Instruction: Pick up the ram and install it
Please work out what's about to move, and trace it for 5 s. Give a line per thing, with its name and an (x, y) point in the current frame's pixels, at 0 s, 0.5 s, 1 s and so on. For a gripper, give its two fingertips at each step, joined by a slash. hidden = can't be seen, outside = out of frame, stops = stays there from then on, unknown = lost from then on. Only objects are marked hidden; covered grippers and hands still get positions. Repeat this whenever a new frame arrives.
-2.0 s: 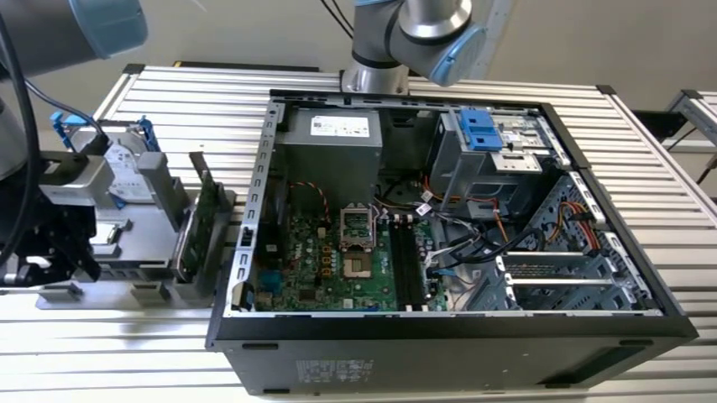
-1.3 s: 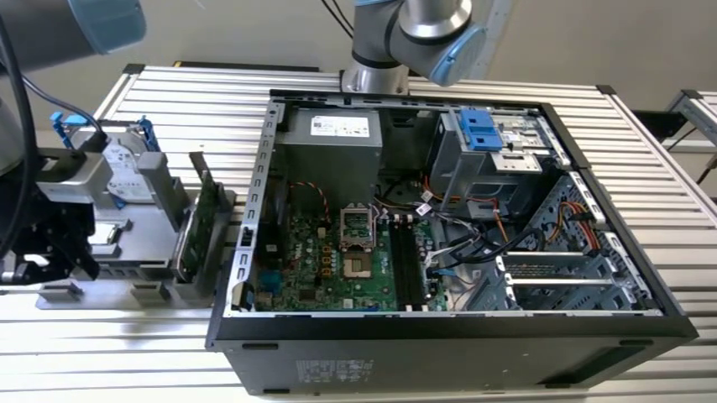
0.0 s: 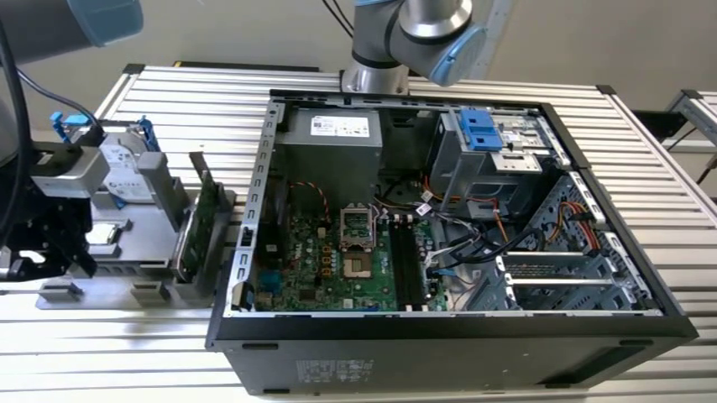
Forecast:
RAM stick: (111, 266) (110, 265) (108, 264) (107, 262) (105, 261) (104, 259) (101, 258) (99, 256) (97, 254) (95, 253) (91, 251)
gripper: (85, 274)/(85, 274) (84, 273)/(84, 273) (82, 271)/(82, 271) (80, 269)/(80, 269) (79, 267)/(79, 267) (77, 266)/(77, 266) (75, 264)/(75, 264) (74, 262)/(74, 262) (72, 261)/(72, 261) stops

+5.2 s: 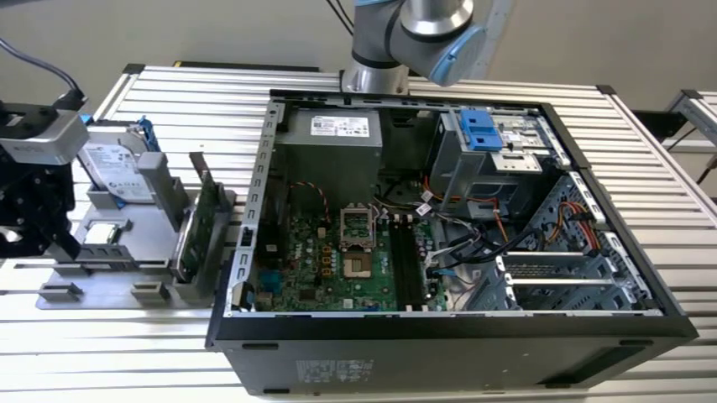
RAM stick: (90, 251) (86, 249) (82, 247) (78, 245) (75, 243) (72, 242) (69, 240) (66, 238) (64, 237) stops
gripper: (68, 256)/(68, 256) (66, 254)/(66, 254) (64, 253)/(64, 253) (63, 251)/(63, 251) (61, 249)/(61, 249) (59, 248)/(59, 248) (58, 246)/(58, 246) (56, 244)/(56, 244) (55, 243)/(55, 243) stops

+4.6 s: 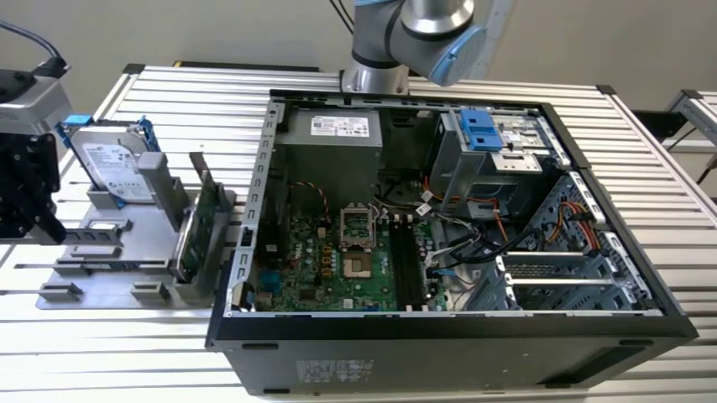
RAM stick: (61, 236) (59, 234) (57, 233) (55, 231) (53, 230) (51, 228) (49, 226) (47, 224) (45, 223) stops
gripper: (53, 241)/(53, 241) (51, 239)/(51, 239) (50, 238)/(50, 238) (48, 236)/(48, 236) (47, 235)/(47, 235) (45, 233)/(45, 233) (43, 231)/(43, 231) (41, 229)/(41, 229) (39, 227)/(39, 227) stops

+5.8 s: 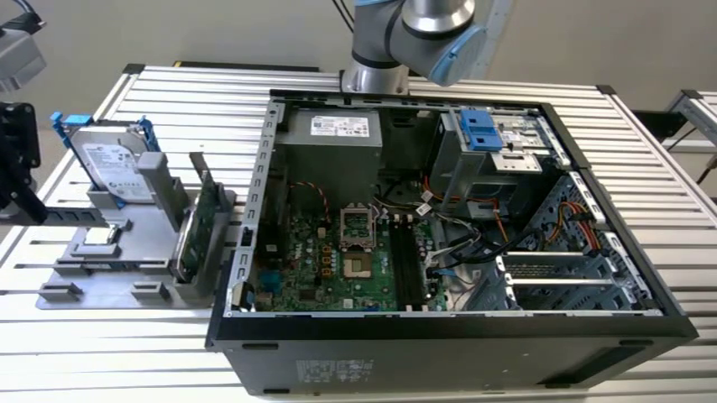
RAM stick: (38, 216) (36, 214) (35, 212) (33, 211) (31, 209) (29, 207) (27, 206) stops
gripper: (34, 221)/(34, 221) (32, 219)/(32, 219) (30, 218)/(30, 218) (29, 216)/(29, 216) (27, 214)/(27, 214) (25, 212)/(25, 212) (23, 210)/(23, 210) (22, 209)/(22, 209) stops

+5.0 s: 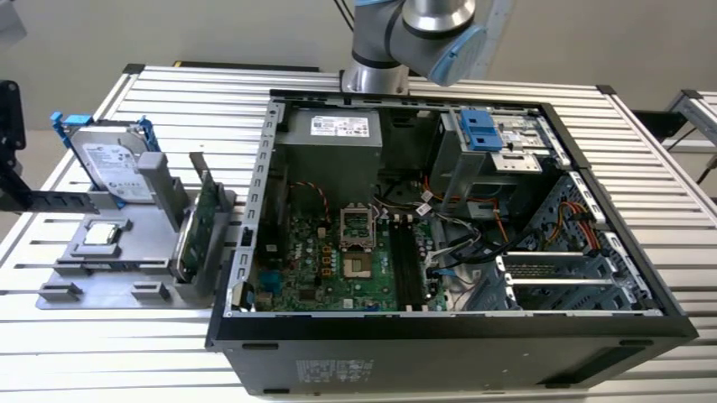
RAM stick: (24, 201) (28, 201) (33, 201) (37, 201) (42, 201) (47, 201) (51, 201) (53, 201) (58, 200) (66, 200) (76, 200)
gripper: (19, 206)/(19, 206) (22, 206)/(22, 206) (27, 206)/(27, 206) (32, 206)/(32, 206) (38, 206)/(38, 206) (45, 206)/(45, 206) (49, 206)/(49, 206) (49, 206)/(49, 206) (53, 205)/(53, 205) (62, 205)/(62, 205) (73, 205)/(73, 205)

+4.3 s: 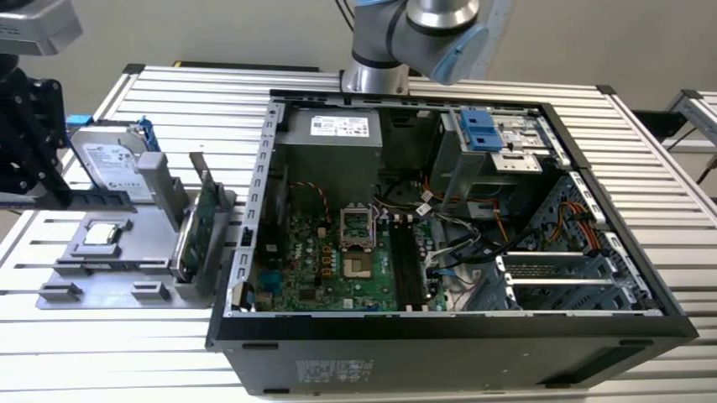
RAM stick: (62, 200) (71, 200) (82, 200) (91, 200) (101, 200) (111, 200) (122, 200) (133, 200) (144, 200) (156, 200) (167, 201)
gripper: (58, 205)/(58, 205) (69, 205)/(69, 205) (80, 205)/(80, 205) (91, 205)/(91, 205) (102, 205)/(102, 205) (113, 205)/(113, 205) (124, 205)/(124, 205) (135, 205)/(135, 205) (147, 205)/(147, 205) (159, 205)/(159, 205) (172, 205)/(172, 205)

